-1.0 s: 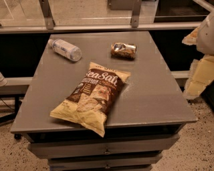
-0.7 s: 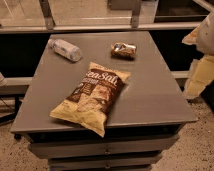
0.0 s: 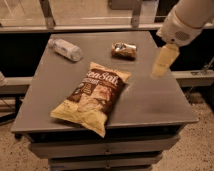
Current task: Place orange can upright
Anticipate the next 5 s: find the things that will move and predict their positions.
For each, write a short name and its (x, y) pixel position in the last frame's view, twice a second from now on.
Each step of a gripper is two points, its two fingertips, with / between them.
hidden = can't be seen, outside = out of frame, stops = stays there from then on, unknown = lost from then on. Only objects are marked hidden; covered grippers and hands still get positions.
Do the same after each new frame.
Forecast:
orange can: (124, 51) (124, 51) (124, 51) (124, 51) (124, 51) (124, 51) (125, 47) (126, 43) (130, 41) (134, 40) (135, 41)
robot gripper: (154, 77)/(157, 34) (134, 65)/(140, 30) (122, 58)/(129, 29) (119, 58)/(125, 33) (117, 61)/(122, 39) (117, 58)/(121, 44) (117, 52)/(121, 41) (118, 47)/(122, 36) (122, 43)/(125, 33) (126, 40)/(128, 30) (129, 39)/(131, 29)

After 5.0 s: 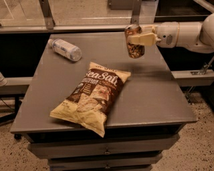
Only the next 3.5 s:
orange can: (135, 41) (136, 47) (136, 52) (137, 55) (137, 59) (137, 60) stops
robot gripper: (129, 39)/(131, 29) (132, 46)/(134, 35) (132, 51)/(134, 40) (133, 55)/(135, 43) (133, 60)/(136, 46) (135, 63)/(136, 45) (138, 67)/(136, 45) (139, 69)/(136, 44)

